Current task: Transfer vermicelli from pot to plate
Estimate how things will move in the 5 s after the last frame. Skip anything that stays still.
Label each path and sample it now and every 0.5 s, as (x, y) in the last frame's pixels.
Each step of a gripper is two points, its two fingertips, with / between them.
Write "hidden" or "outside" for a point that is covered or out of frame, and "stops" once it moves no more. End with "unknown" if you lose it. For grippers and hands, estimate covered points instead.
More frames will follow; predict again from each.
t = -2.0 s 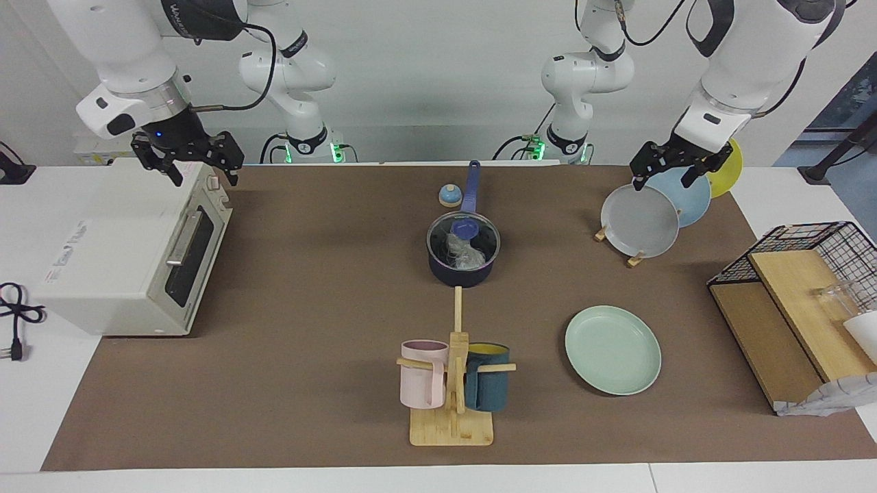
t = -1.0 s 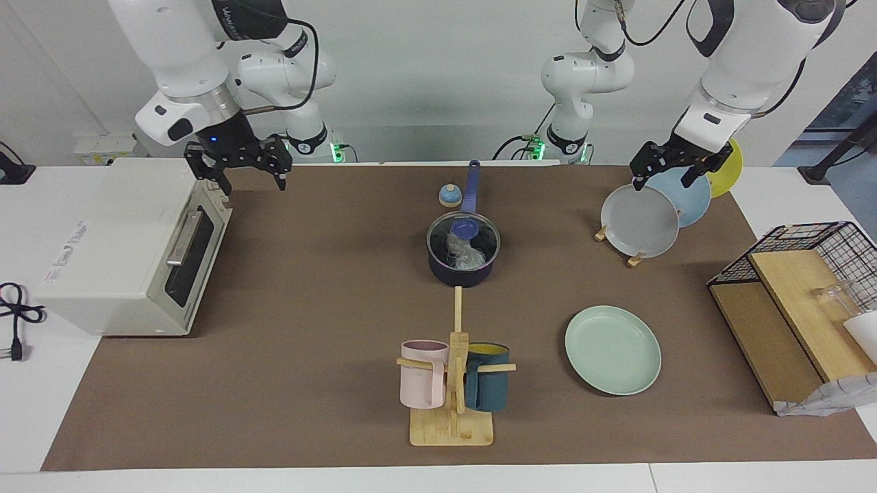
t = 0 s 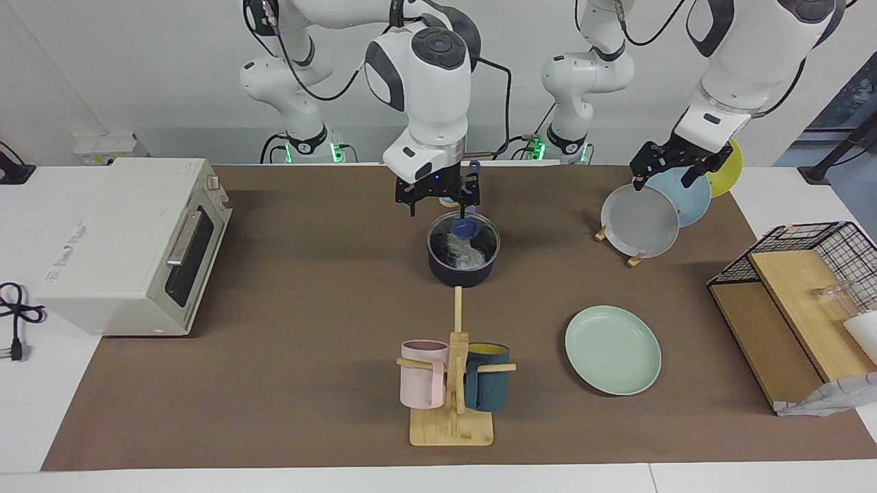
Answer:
glass lid with blue knob: (463, 241) (463, 241) (463, 241) (463, 241) (463, 241) (463, 241) (463, 241) (460, 238) (376, 280) (286, 315) (276, 305)
robot's left gripper: (640, 187)/(685, 183) (640, 187)/(685, 183) (640, 187)/(685, 183) (640, 187)/(685, 183) (641, 187)/(685, 184) (641, 187)/(686, 184) (642, 188)/(686, 185) (642, 189)/(687, 185) (624, 189)/(670, 187) (512, 212)/(552, 207) (457, 240)/(492, 234)
robot's right gripper: (415, 214)/(460, 216) (443, 224)/(484, 225) (447, 230)/(486, 229) (446, 227)/(483, 224) (445, 229)/(481, 227) (448, 230)/(478, 228) (450, 230)/(476, 229) (445, 223)/(473, 221) (358, 268)/(388, 265) (264, 302)/(293, 299) (258, 295)/(286, 293)

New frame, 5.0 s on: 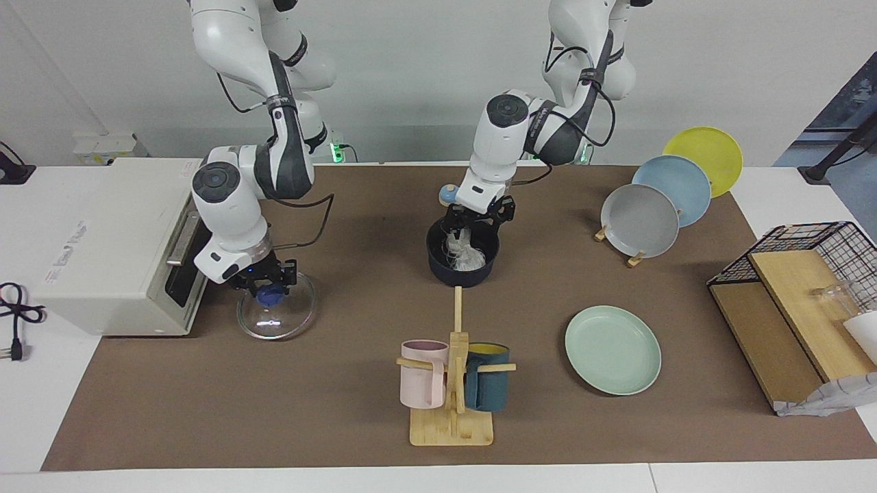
white vermicelli bundle: (465, 252) (465, 252) (466, 253) (465, 254) (470, 250) (541, 250) (605, 265) (621, 305) (619, 348) (616, 356) (615, 355)
robot's left gripper: (458, 239)/(493, 233) (447, 246)/(481, 239) (444, 252)/(476, 246) (457, 253)/(464, 252) (468, 240)/(475, 239) (525, 223)/(533, 222) (619, 261)/(626, 260) (621, 315)/(628, 315) (620, 337)/(627, 337) (613, 338)/(633, 339) (639, 281)/(681, 280)
robot's right gripper: (258, 295)/(286, 293) (257, 294)/(291, 291) (232, 273)/(277, 270) (194, 204)/(246, 203) (194, 191)/(246, 191) (195, 183)/(247, 182) (195, 183)/(247, 183) (186, 183)/(238, 184) (184, 183)/(235, 184) (174, 179)/(226, 179) (182, 181)/(233, 179)

